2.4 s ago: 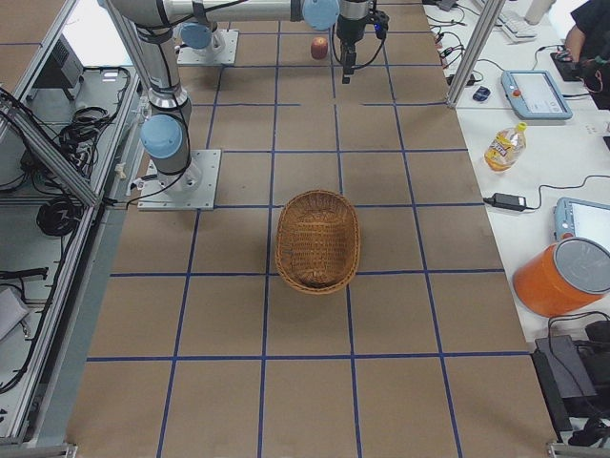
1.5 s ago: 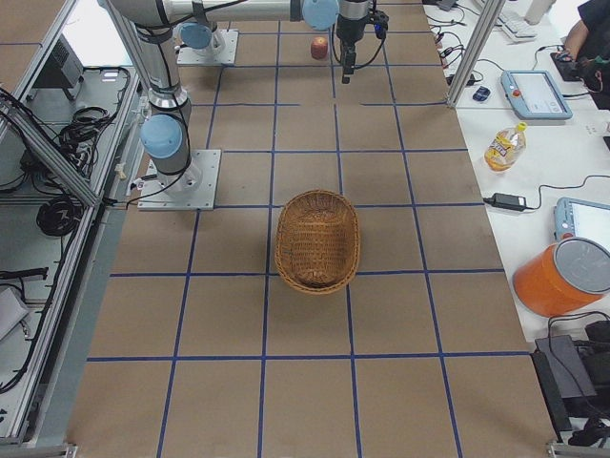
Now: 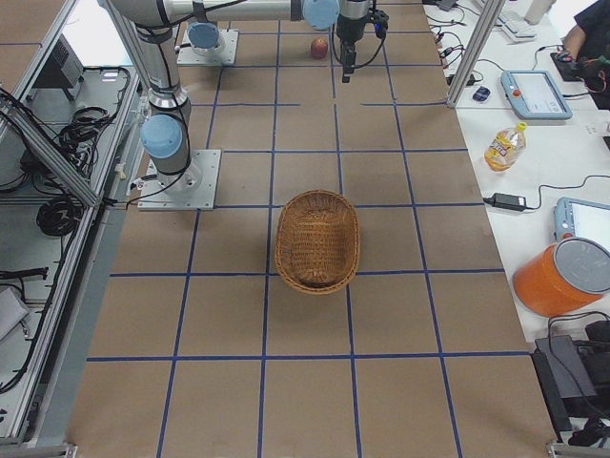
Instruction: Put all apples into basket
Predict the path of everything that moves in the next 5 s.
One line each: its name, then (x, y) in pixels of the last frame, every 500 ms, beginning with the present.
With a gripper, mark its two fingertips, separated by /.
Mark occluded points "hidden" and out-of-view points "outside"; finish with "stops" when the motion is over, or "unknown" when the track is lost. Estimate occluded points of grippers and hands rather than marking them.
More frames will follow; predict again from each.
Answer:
red-yellow apple: (319, 48) (319, 48) (319, 48) (320, 47) (325, 46) (329, 45) (332, 44) hidden (365, 95) stops
robot's left gripper: outside/(337, 11) (331, 10)/(332, 21) (326, 24)/(327, 35) (322, 36)/(324, 45) (318, 41)/(321, 50) (326, 40)/(329, 47) (340, 39)/(346, 44) (357, 64)/(364, 69) (359, 80)/(368, 86) (368, 56)/(377, 62) (359, 8)/(364, 17)
robot's right gripper: (344, 65)/(346, 83) (344, 65)/(346, 83) (344, 65)/(346, 83) (344, 65)/(346, 83) (344, 65)/(346, 83) (344, 65)/(346, 83) (344, 67)/(346, 84) (346, 64)/(348, 81) (351, 60)/(352, 77) (369, 77)/(367, 94) (377, 79)/(376, 97)

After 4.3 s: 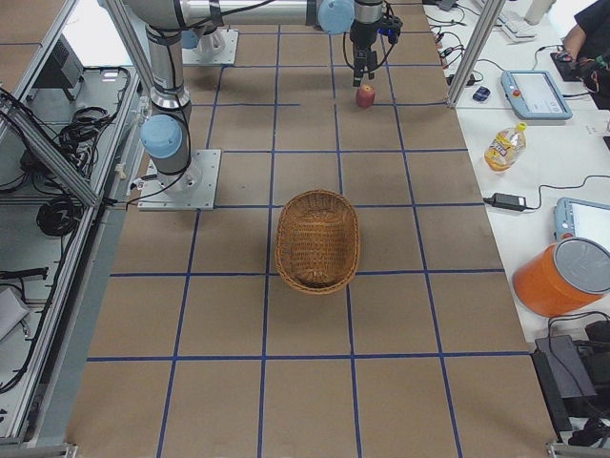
red-yellow apple: (365, 95) (365, 95) (365, 95) (365, 95) (365, 95) (360, 130) (353, 181) (346, 232) (334, 250) (325, 260) (326, 258)
dark red apple: hidden hidden hidden (319, 18) (319, 18) (321, 19) (325, 20) (328, 21) (341, 51) (350, 73) hidden
robot's left gripper: (363, 70)/(373, 77) (367, 24)/(373, 31) outside/(345, 2) outside outside/(318, 5) (321, 10)/(318, 18) (324, 12)/(322, 20) (330, 15)/(330, 22) (339, 50)/(345, 55) (349, 78)/(359, 83) (347, 82)/(358, 88)
robot's right gripper: (360, 70)/(358, 87) (378, 82)/(377, 100) (369, 76)/(368, 93) (367, 82)/(366, 99) (366, 94)/(367, 109) (374, 97)/(374, 110) (374, 155)/(375, 172) (350, 223)/(354, 245) (330, 245)/(334, 268) (328, 222)/(335, 249) (344, 170)/(355, 192)

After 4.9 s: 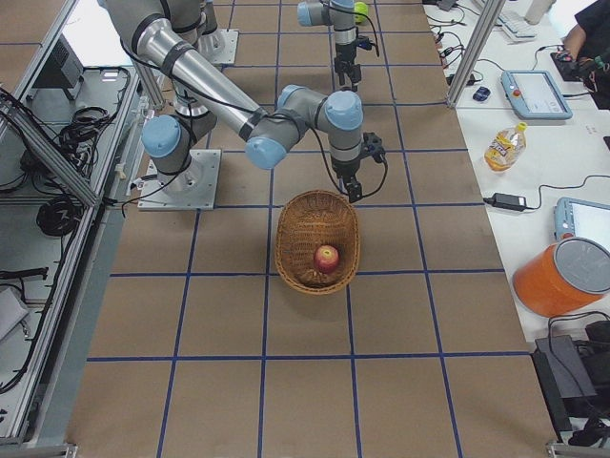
dark red apple: hidden hidden hidden (347, 97) (347, 97) (351, 103) (356, 129) (349, 185) (328, 226) (337, 229) (338, 230)
green apple: (359, 11) hidden hidden hidden hidden (359, 11) (360, 11) (362, 8) (371, 40) (365, 76) (363, 88)
robot's left gripper: (343, 86)/(355, 92) (364, 44)/(374, 48) (358, 1)/(365, 5) outside outside outside/(359, 7) (362, 5)/(358, 14) (365, 2)/(364, 11) (378, 35)/(381, 43) (366, 75)/(370, 83) (366, 67)/(371, 78)
robot's right gripper: (341, 181)/(352, 205) (352, 135)/(358, 157) (361, 88)/(364, 106) (354, 75)/(356, 92) (352, 91)/(355, 107) (352, 96)/(355, 109) (367, 127)/(370, 143) (353, 188)/(357, 208) (329, 224)/(334, 244) (329, 203)/(338, 227) (345, 153)/(354, 176)

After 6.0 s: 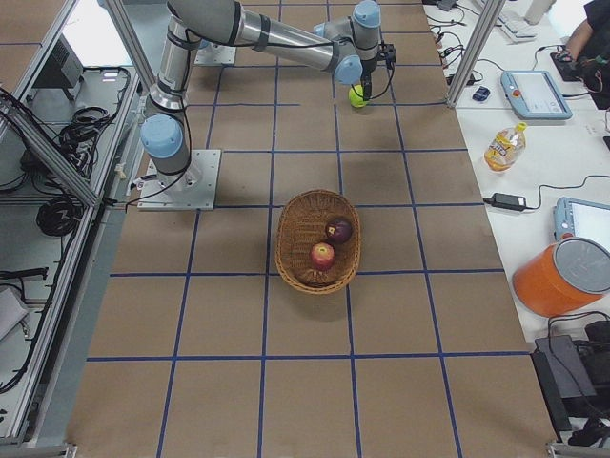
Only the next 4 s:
dark red apple: (338, 230) (338, 230) (338, 230) (338, 230) (338, 230) (338, 230) (331, 231) (325, 231) (321, 232)
green apple: (359, 96) (360, 97) (360, 97) (355, 111) (335, 156) (317, 197) (317, 201) (318, 205) (318, 207)
robot's right gripper: (364, 81)/(366, 100) (361, 86)/(363, 104) (362, 92)/(364, 106) (362, 100)/(362, 115) (339, 152)/(342, 169) (318, 192)/(321, 210) (313, 183)/(318, 208) (320, 133)/(327, 160) (329, 71)/(333, 93)

